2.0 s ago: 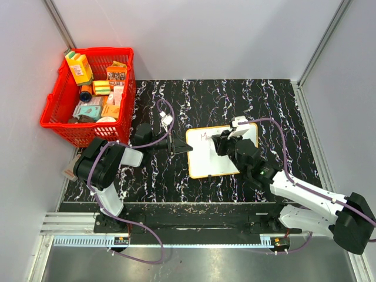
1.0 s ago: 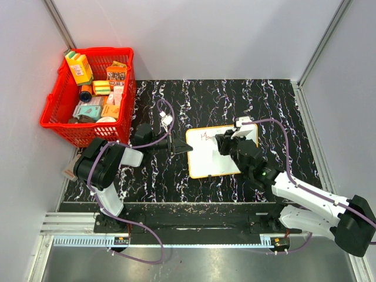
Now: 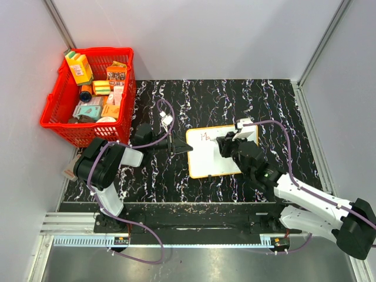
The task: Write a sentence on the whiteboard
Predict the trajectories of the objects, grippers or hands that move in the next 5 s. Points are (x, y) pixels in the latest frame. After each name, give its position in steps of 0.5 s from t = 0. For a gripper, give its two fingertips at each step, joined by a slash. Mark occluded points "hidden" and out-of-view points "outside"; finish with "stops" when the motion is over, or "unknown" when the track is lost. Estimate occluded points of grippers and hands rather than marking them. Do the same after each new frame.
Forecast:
white marker pen: (219, 140) (221, 134) (222, 131) (220, 133) (221, 136) (220, 137) (220, 142) (221, 143) (221, 140) (222, 136) (223, 135)
robot's right gripper: (218, 137)/(221, 137) (220, 132)/(223, 131) (222, 129)/(225, 129) (219, 131)/(222, 130) (221, 134)/(223, 133) (220, 134)/(223, 134) (221, 139)/(224, 138) (221, 142)/(224, 142) (221, 134)/(223, 134) stops

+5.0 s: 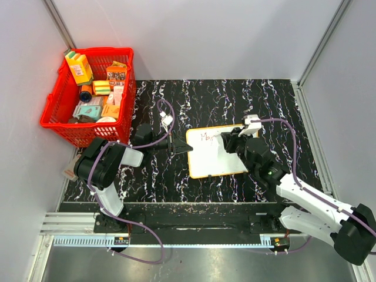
white marker pen: (223, 135) (222, 137) (224, 138) (226, 137) (225, 136) (225, 135) (225, 137) (224, 142) (225, 139) (225, 135) (225, 133)
robot's right gripper: (223, 133)/(226, 132) (222, 136)/(225, 136) (225, 135)/(227, 135) (227, 135)/(229, 135) (226, 134)/(229, 134) (225, 133)/(228, 132) (225, 135)/(228, 135) (224, 140)/(227, 140) (226, 139)/(228, 138) (226, 133)/(228, 132) (226, 132)/(228, 131)

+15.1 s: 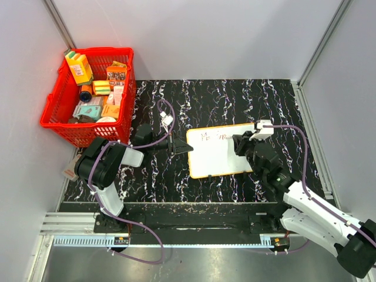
white marker pen: (234, 137) (234, 136) (238, 134) (236, 133) (235, 134) (236, 137) (236, 136) (235, 134) (236, 137) (239, 138) (242, 132)
robot's right gripper: (235, 135)/(237, 135) (235, 134)/(237, 134) (238, 132)/(241, 132) (237, 131)/(240, 131) (234, 132)/(237, 132) (236, 136)/(239, 136) (235, 135)/(238, 135) (235, 133)/(237, 133) (236, 135)/(238, 136) (239, 136)/(242, 137) (242, 130)/(244, 131)

